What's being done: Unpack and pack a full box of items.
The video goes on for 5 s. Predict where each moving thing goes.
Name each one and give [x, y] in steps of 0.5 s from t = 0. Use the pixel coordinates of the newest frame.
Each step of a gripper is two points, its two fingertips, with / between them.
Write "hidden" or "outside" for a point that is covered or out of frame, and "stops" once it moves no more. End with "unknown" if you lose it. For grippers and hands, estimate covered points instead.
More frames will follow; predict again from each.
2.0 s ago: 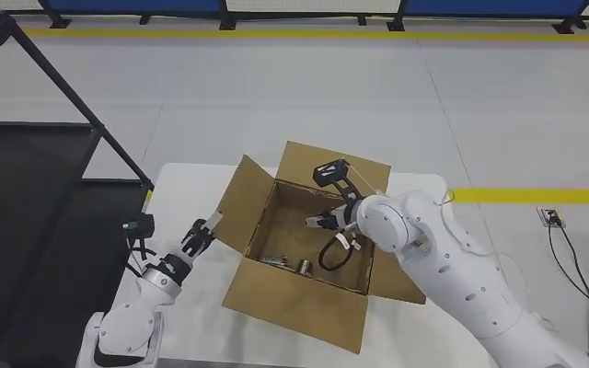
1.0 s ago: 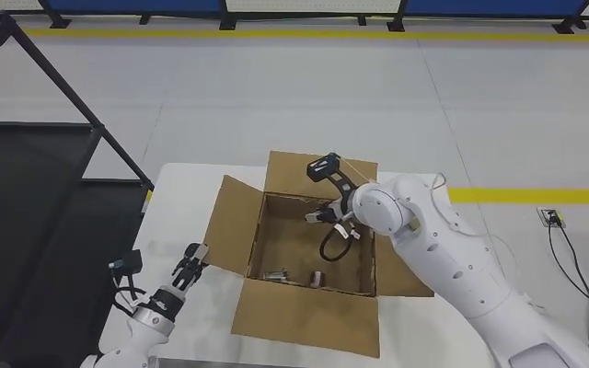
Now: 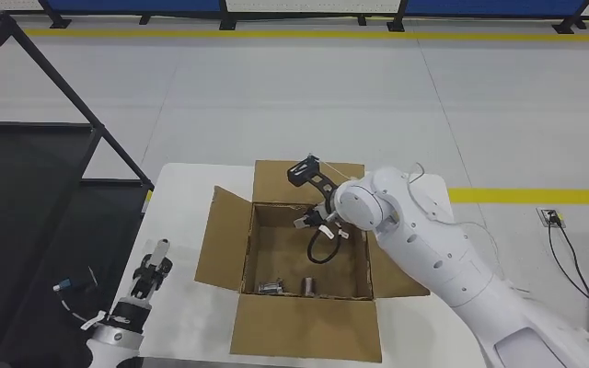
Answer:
flanged metal cylinder: [270, 288] [270, 288] [270, 288] [270, 288] [270, 288] [270, 288] [270, 287] [272, 280] [268, 270] [267, 279] [266, 288]
left gripper: [165, 240]/[164, 248] [134, 234]/[139, 244] [129, 230]/[135, 243] [134, 230]/[140, 244] [134, 231]/[140, 245] [134, 229]/[139, 244] [133, 225]/[140, 241] [137, 224]/[143, 241] stops
right gripper: [295, 225]/[294, 221] [285, 260]/[282, 254] [280, 277]/[277, 271] [273, 280]/[270, 274] [268, 284]/[265, 277] [268, 286]/[265, 278] [270, 288]/[266, 277] [273, 284]/[269, 273] [273, 275]/[269, 263] [273, 283]/[269, 271] [273, 289]/[269, 277]

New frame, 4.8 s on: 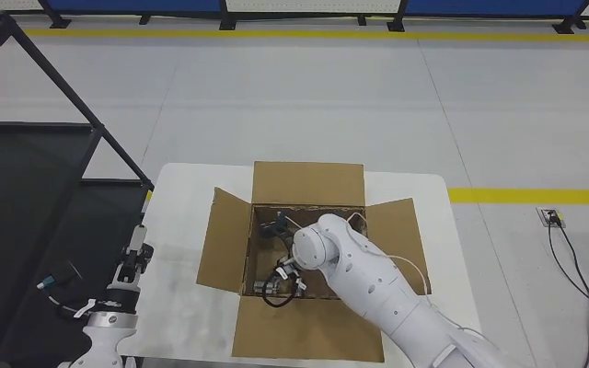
flanged metal cylinder: [266, 287] [266, 289] [266, 288] [267, 288] [267, 289] [266, 290] [265, 291] [264, 292] [266, 286] [267, 281] [269, 275]

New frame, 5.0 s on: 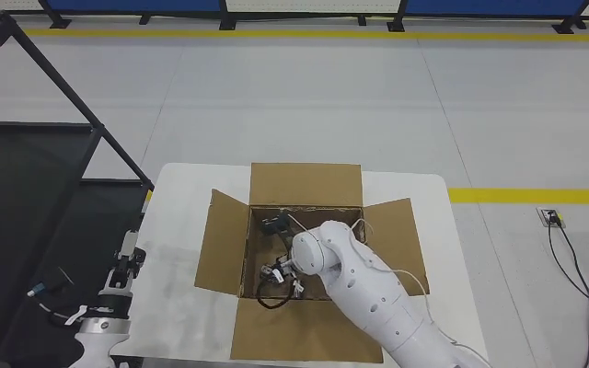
open cardboard box: [306, 256] [306, 255] [306, 254] [306, 254] [306, 254] [293, 254] [289, 256] [289, 258] stops
smooth metal cylinder: [297, 288] [298, 288] [299, 288] [299, 288] [299, 288] hidden hidden hidden hidden [283, 295] [283, 296]
flanged metal cylinder: [269, 275] [270, 273] [271, 274] [273, 281] [271, 287] [266, 291] [266, 294] [262, 293] [257, 291] [253, 290] [253, 290]
right gripper: [271, 281]/[267, 269] [271, 278]/[267, 266] [272, 279]/[269, 268] [275, 286]/[271, 274] [276, 291]/[271, 280] [271, 296]/[267, 287] [268, 298]/[265, 289] [268, 298]/[264, 287] [268, 297]/[263, 286] [269, 297]/[261, 284] [273, 299]/[268, 286]

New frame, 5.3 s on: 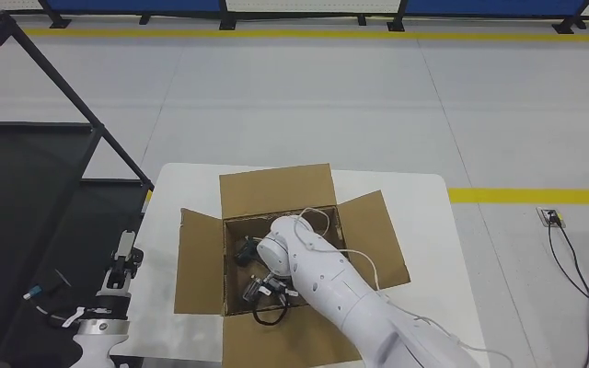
smooth metal cylinder: [283, 296] [283, 296] [283, 296] [279, 286] [274, 272] [274, 258] [273, 255] [341, 236] [429, 212] [457, 208] [447, 222]
left gripper: [129, 230]/[134, 246] [129, 230]/[134, 246] [127, 232]/[133, 248] [128, 232]/[134, 248] [130, 232]/[135, 247] [135, 231]/[137, 246] [148, 229]/[143, 244] [153, 229]/[144, 243] [156, 228]/[144, 243] [173, 229]/[156, 243] [195, 230]/[173, 243]
right gripper: [275, 300]/[271, 287] [277, 300]/[279, 289] [279, 300]/[284, 291] [275, 290]/[282, 281] [270, 277]/[278, 268] [270, 264]/[279, 253] [268, 261]/[277, 249] [336, 241]/[347, 229] [423, 216]/[437, 204] [451, 212]/[465, 200] [441, 225]/[453, 214]

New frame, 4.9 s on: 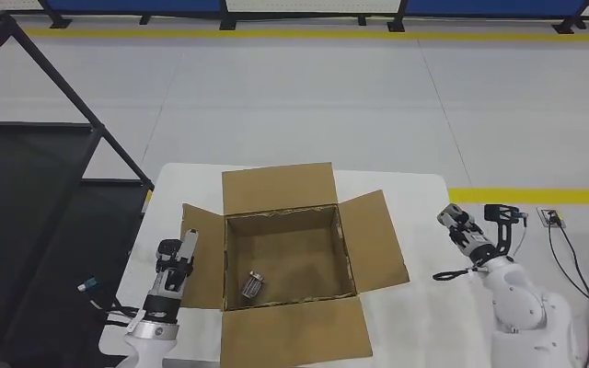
smooth metal cylinder: [448, 216] [442, 239] [436, 256] [430, 260] [433, 268] hidden hidden hidden [433, 268] stops
left gripper: [193, 230]/[172, 243] [203, 229]/[180, 242] [212, 227]/[186, 240] [206, 224]/[181, 237] [186, 222]/[167, 235] [129, 230]/[129, 244] stops
right gripper: [442, 220]/[455, 208] [436, 244]/[448, 233] [429, 262]/[441, 251] [424, 263]/[441, 250] [417, 256]/[456, 233] [376, 244]/[429, 204] [353, 247]/[406, 204] [325, 252]/[368, 216] [265, 261]/[287, 240] [251, 273]/[268, 254] [249, 286]/[264, 265]

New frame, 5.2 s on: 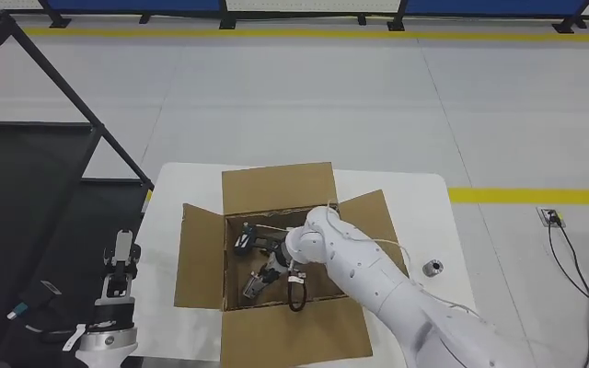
flanged metal cylinder: [253, 285] [253, 285] [253, 283] [255, 264] [252, 263] [274, 247] [269, 239] [360, 231] [435, 226] [445, 241] [451, 249]
right gripper: [248, 291]/[262, 270] [252, 283]/[260, 267] [259, 282]/[252, 271] [260, 263]/[254, 252] [259, 263]/[252, 253] [279, 250]/[281, 238] [273, 242]/[277, 229] [364, 236]/[370, 225] [438, 233]/[446, 224] [446, 246]/[454, 238] [451, 254]/[459, 246]

